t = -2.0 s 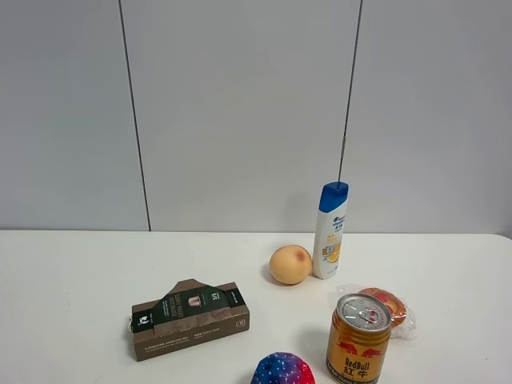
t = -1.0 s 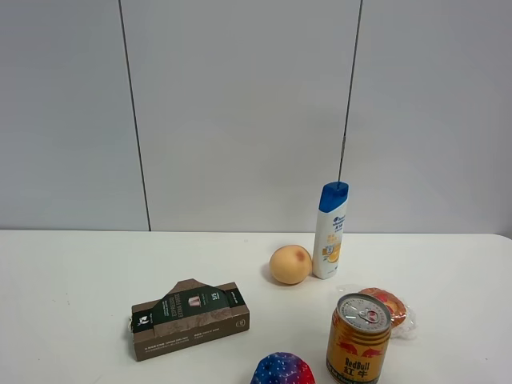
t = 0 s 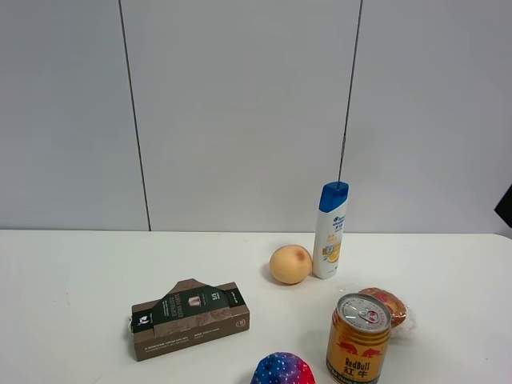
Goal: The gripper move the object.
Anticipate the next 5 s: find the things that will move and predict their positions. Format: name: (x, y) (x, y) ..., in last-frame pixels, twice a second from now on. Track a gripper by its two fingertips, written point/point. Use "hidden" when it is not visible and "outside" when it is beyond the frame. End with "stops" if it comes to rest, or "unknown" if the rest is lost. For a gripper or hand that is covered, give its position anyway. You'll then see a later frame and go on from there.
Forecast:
gold Red Bull can: (358, 340) (358, 340) (358, 340) (358, 340) (358, 340) (358, 340) (358, 340) (358, 340) (358, 340) (358, 340) (349, 319)
black robot gripper: (502, 218)/(510, 234) (456, 169)/(497, 189) (372, 211)/(427, 206) (364, 266)/(423, 235) (342, 315)/(391, 266) (335, 334)/(377, 280) (337, 346)/(376, 293) (337, 360)/(375, 307) (336, 376)/(373, 322) (340, 368)/(371, 328) (327, 341)/(364, 304)

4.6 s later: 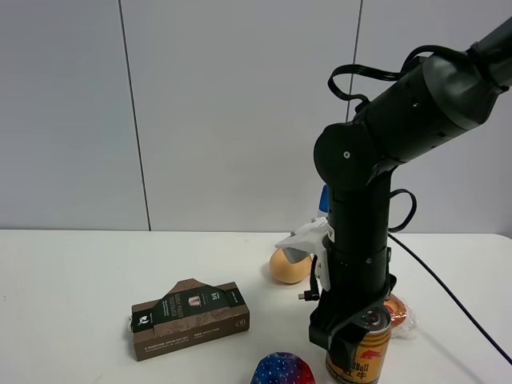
gold Red Bull can: (358, 340) (347, 314) (290, 244) (237, 199) (215, 223) (206, 239) (214, 246) (214, 256) (211, 257) stops
black robot gripper: (341, 366)/(371, 330) (324, 334)/(362, 298) (263, 258)/(311, 226) (210, 209)/(260, 185) (190, 232)/(236, 212) (183, 247)/(227, 231) (191, 255)/(235, 239) (192, 265)/(236, 249) (189, 266)/(233, 250) stops

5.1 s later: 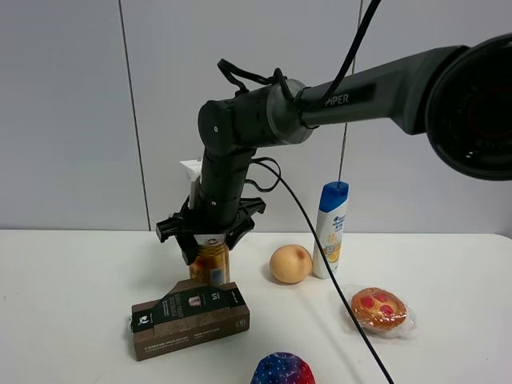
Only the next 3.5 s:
black robot gripper: (186, 263)/(229, 248) (182, 265)/(229, 247) (190, 218)/(238, 198) (254, 120)/(308, 105) (458, 166)/(510, 153) outside outside outside

